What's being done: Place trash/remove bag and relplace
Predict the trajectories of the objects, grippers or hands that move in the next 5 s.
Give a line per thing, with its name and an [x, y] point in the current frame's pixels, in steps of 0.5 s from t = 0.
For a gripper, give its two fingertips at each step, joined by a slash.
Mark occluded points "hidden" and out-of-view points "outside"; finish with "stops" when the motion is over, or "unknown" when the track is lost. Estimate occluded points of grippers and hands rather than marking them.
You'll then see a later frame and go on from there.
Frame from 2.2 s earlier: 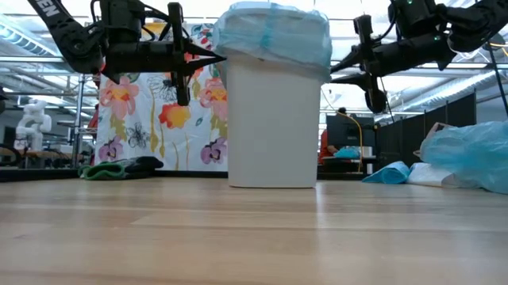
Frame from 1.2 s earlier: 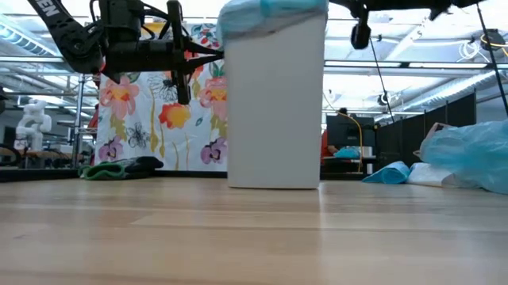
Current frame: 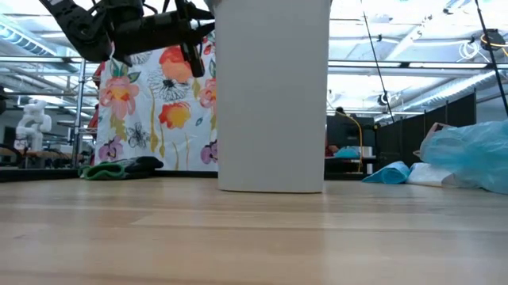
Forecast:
light blue bin liner: hidden hidden hidden hidden hidden hidden hidden hidden hidden [222, 3] [210, 2]
robot's left gripper: [233, 17]/[233, 17] outside outside outside outside outside [229, 8]/[229, 8] outside outside outside outside
robot's right gripper: outside outside outside outside outside outside outside outside outside [244, 15]/[249, 25] [250, 23]/[255, 32]

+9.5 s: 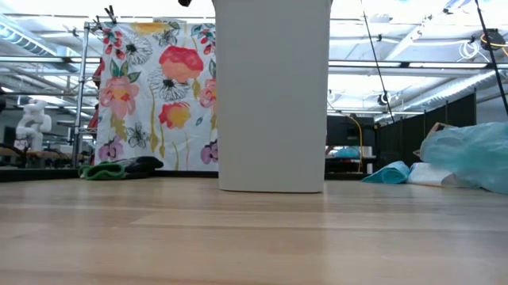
white trash bin: [272, 89] [280, 89] [286, 89] stops
robot's right gripper: [251, 24]/[256, 34] [255, 26]/[260, 35] outside outside outside outside outside outside outside outside outside

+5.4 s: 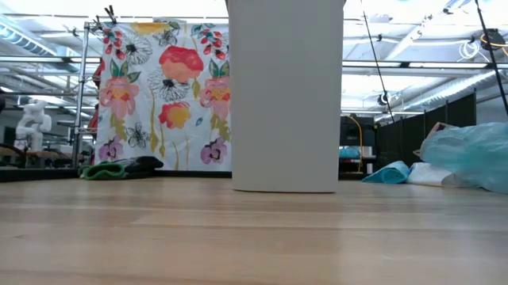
robot's right gripper: [253, 11]/[253, 11] outside outside outside outside outside outside outside outside outside outside

